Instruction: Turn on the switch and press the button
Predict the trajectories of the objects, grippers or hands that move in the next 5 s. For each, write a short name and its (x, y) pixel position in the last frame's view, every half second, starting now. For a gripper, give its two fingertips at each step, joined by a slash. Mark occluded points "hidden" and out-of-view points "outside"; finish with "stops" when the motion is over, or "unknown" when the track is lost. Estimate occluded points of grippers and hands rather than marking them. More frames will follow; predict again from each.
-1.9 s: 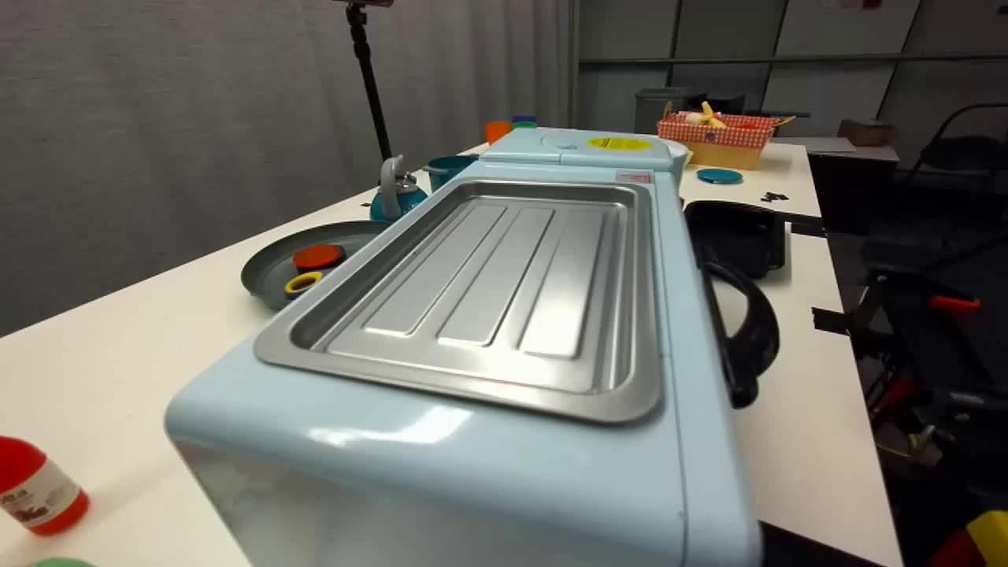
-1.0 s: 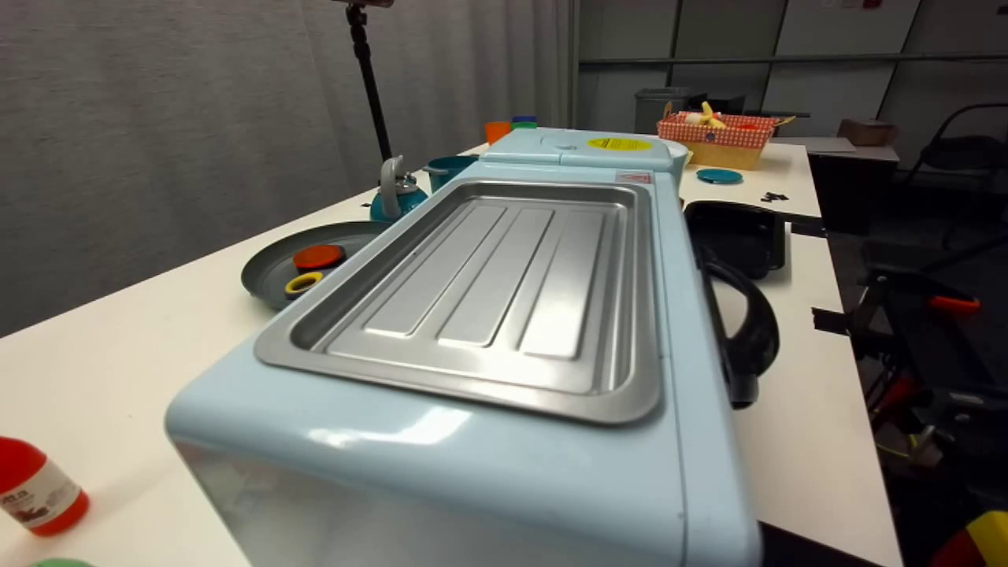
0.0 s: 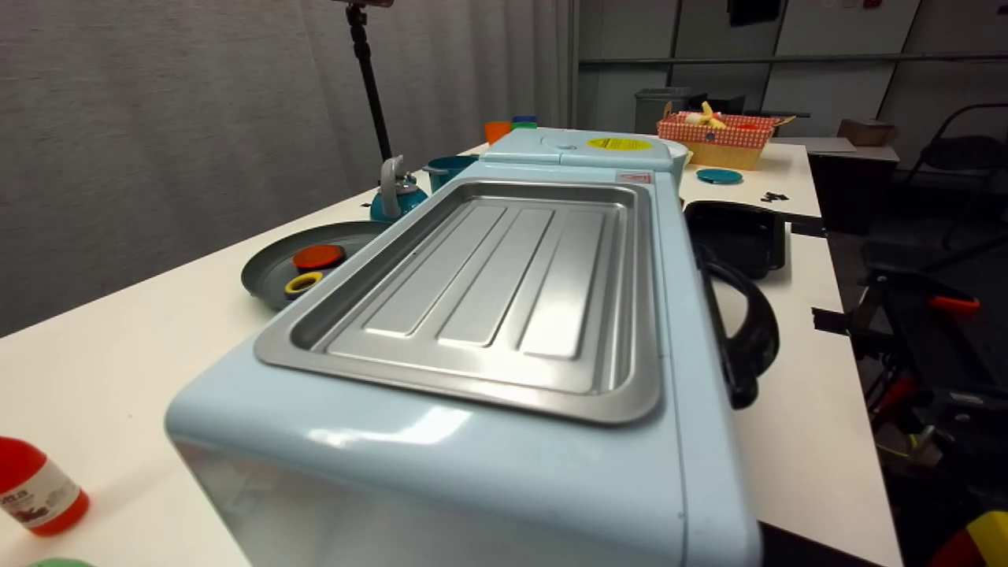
gripper: (746, 10)/(750, 25) (742, 72)/(750, 100) (751, 118)/(763, 149) (749, 165)/(753, 180) (736, 185)/(736, 185) (715, 203)/(715, 203) (697, 208)/(697, 209) (694, 211)/(694, 211) (692, 210)/(692, 210) (688, 216)/(688, 216) (681, 219)/(681, 219)

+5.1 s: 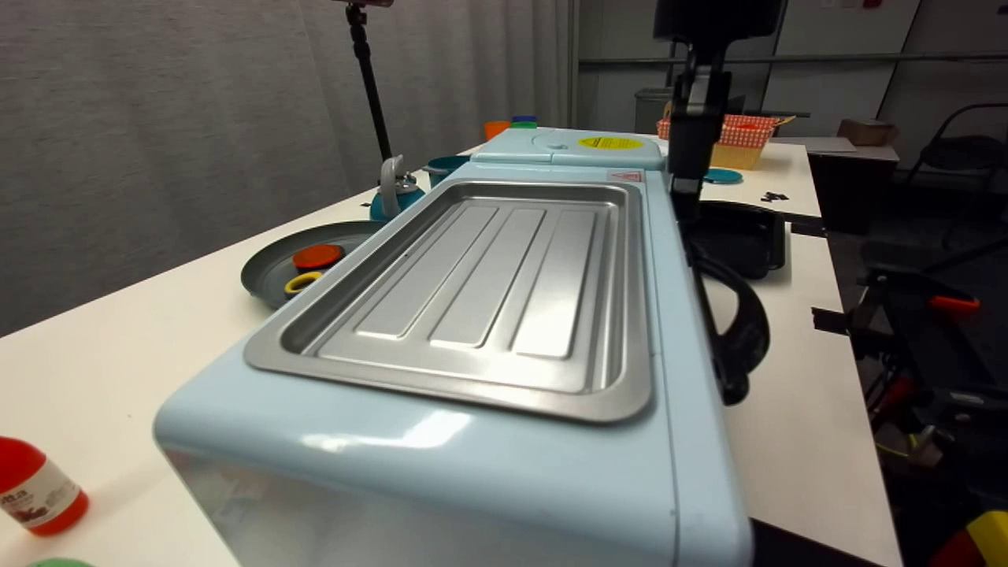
gripper: (681, 219)/(681, 219) (684, 216)/(684, 217) (705, 176)/(705, 176) (688, 128)/(688, 128) (645, 89)/(644, 90) (594, 90)/(594, 90) (556, 111)/(555, 112) (546, 142)/(546, 142) stops

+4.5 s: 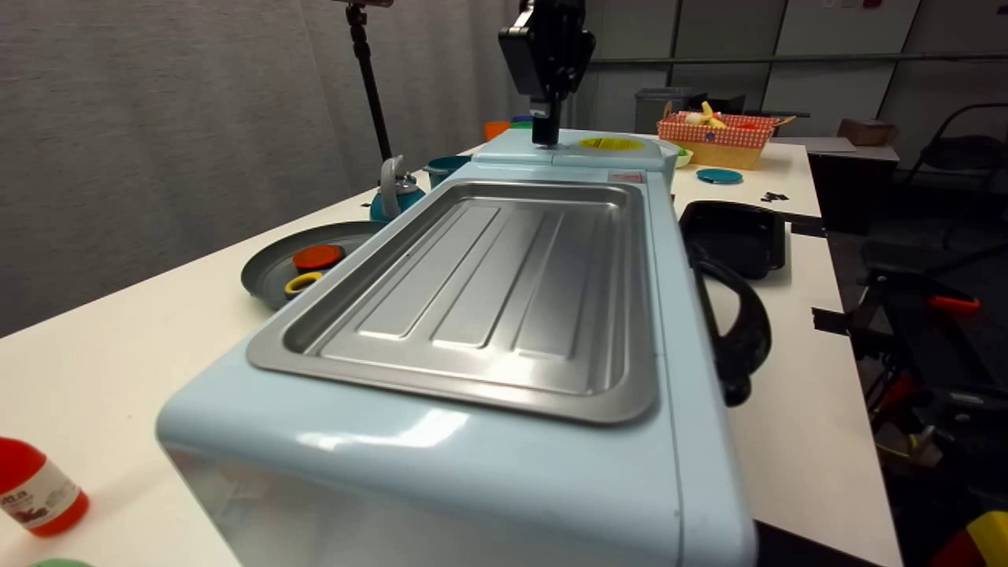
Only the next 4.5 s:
gripper: (546, 144)/(545, 144) (546, 148)/(546, 148) (547, 148)/(546, 148) (547, 148)/(547, 148) (567, 146)/(567, 146) (593, 111)/(593, 112) (608, 41)/(602, 44) outside/(617, 3) outside outside

